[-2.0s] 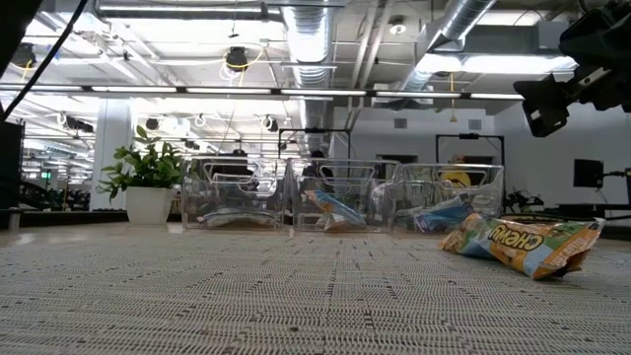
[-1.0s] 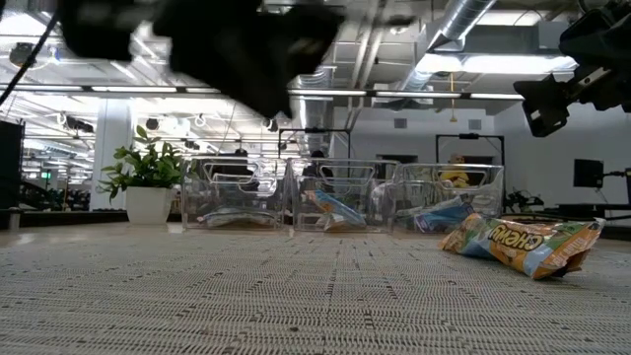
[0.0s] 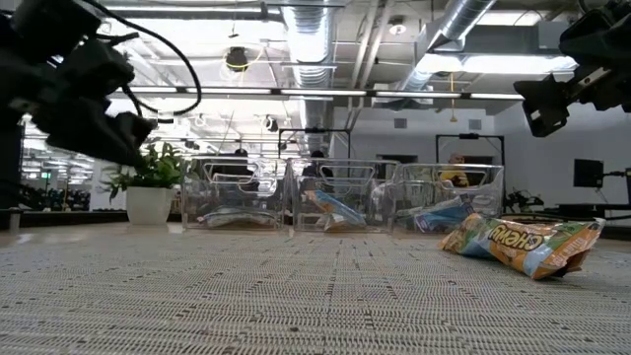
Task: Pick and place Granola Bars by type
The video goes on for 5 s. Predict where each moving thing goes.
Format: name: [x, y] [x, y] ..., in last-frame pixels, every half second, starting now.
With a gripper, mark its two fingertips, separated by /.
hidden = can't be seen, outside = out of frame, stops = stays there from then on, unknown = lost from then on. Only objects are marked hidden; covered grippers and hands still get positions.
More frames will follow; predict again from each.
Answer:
robot's left gripper: [143, 165]/[136, 164] [176, 136]/[173, 135] [179, 115]/[177, 113] [171, 90]/[169, 86] stops
robot's right gripper: [556, 55]/[516, 89] [556, 55]/[516, 89] [556, 55]/[516, 89] [556, 56]/[516, 89] [556, 55]/[516, 89] [556, 56]/[516, 89] [560, 48]/[522, 91] [553, 29]/[536, 82] [577, 19]/[529, 56] [576, 108]/[520, 117] [571, 191]/[513, 186]

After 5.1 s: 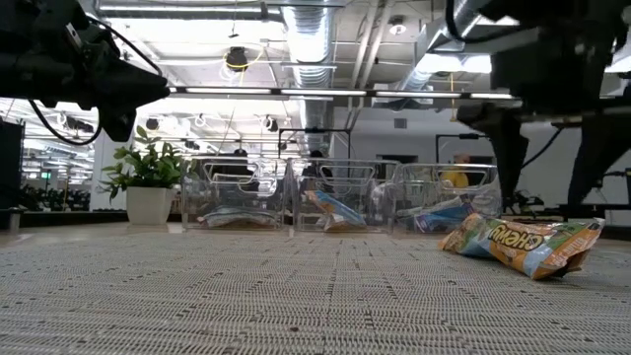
orange Chewy granola bar: [523, 245] [523, 245] [506, 244] [500, 244] stops
orange and blue granola bar: hidden hidden hidden [511, 213] [427, 44] [430, 4] [388, 48] [360, 111] [351, 156] [354, 186] [357, 212]
robot's right gripper: [571, 204]/[512, 197] [593, 246]/[529, 234] [568, 249]/[540, 242] [541, 225]/[530, 223] [430, 52]/[425, 57] outside [364, 47]/[364, 51] [341, 121]/[343, 121] [353, 160]/[354, 160] [350, 169]/[350, 169] [347, 158]/[349, 157]

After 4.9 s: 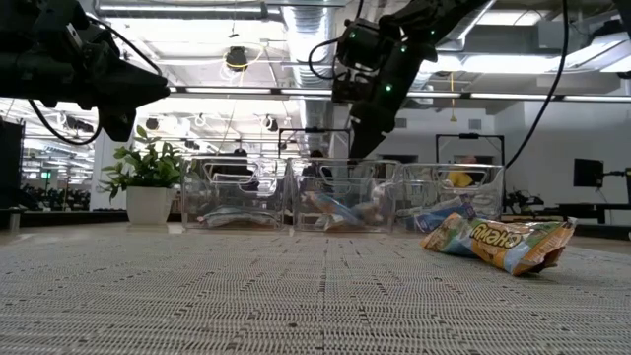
orange Chewy granola bar: [500, 244] [500, 244] [500, 244] [500, 244] [500, 244] [500, 244] [500, 244] [500, 244] [504, 244] [503, 239] [477, 223]
robot's right gripper: [349, 168]/[351, 166] [339, 70]/[340, 80] outside outside [538, 87]/[485, 70] [510, 116]/[462, 94] [506, 190]/[452, 164] [499, 240]/[440, 216] [508, 243]/[468, 231] [491, 238]/[478, 234] [476, 227]/[476, 227]

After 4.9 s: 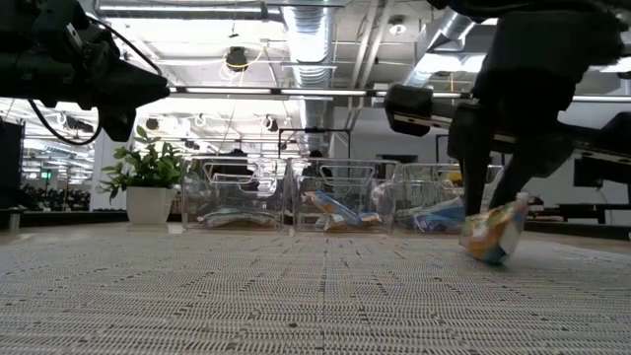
orange Chewy granola bar: [495, 232] [406, 187] [347, 128] [347, 134] [346, 141] [339, 173] [334, 207] [333, 214] stops
robot's right gripper: [483, 235]/[481, 235] [417, 190]/[417, 190] [340, 130]/[340, 130] [306, 104]/[306, 104] [349, 149]/[349, 149] [351, 154]/[354, 156] [336, 128]/[343, 136] [427, 59]/[415, 79] outside/[602, 107] outside outside

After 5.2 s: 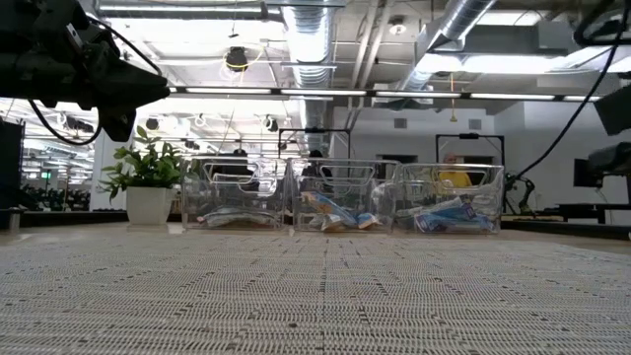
red and blue granola bar: hidden [629, 241] [601, 162] [538, 108] [423, 91] [308, 75] [230, 225] stops
robot's right gripper: outside outside outside [527, 42]/[509, 63] outside/[375, 13] [281, 74]/[285, 83] [243, 97]/[248, 103] [255, 97]/[260, 106] [252, 88]/[265, 113] [224, 151]/[244, 170] [213, 191]/[233, 198]

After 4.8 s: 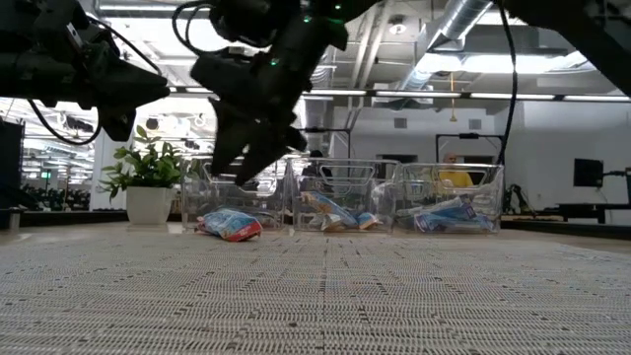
red and blue granola bar: [230, 225] [230, 225] [231, 225] [227, 226] [207, 201] [209, 160] [239, 133] [247, 147] [242, 211] stops
robot's right gripper: [219, 175]/[239, 184] [218, 205]/[237, 209] [224, 213]/[243, 216] [225, 237]/[239, 237] [214, 215]/[218, 216] [217, 169]/[221, 171] [243, 128]/[246, 130] [249, 151]/[253, 152] [242, 153]/[254, 158] [235, 126]/[249, 135] [284, 66]/[291, 79]

